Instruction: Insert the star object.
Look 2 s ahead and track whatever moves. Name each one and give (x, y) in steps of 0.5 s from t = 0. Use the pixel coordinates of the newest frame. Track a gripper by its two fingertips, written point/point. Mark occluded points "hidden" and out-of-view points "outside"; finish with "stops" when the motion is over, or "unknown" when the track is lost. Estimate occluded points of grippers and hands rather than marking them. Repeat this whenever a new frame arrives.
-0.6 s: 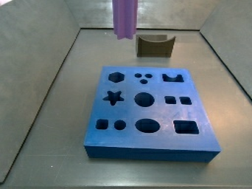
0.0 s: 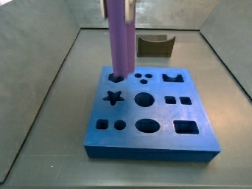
purple star peg: (122, 35) (115, 46) (113, 58) (111, 71) (110, 80)
robot gripper: (106, 18)/(129, 23) (98, 33)/(119, 39) (98, 45)/(117, 52) (97, 57)/(115, 65) (96, 67)/(113, 76)

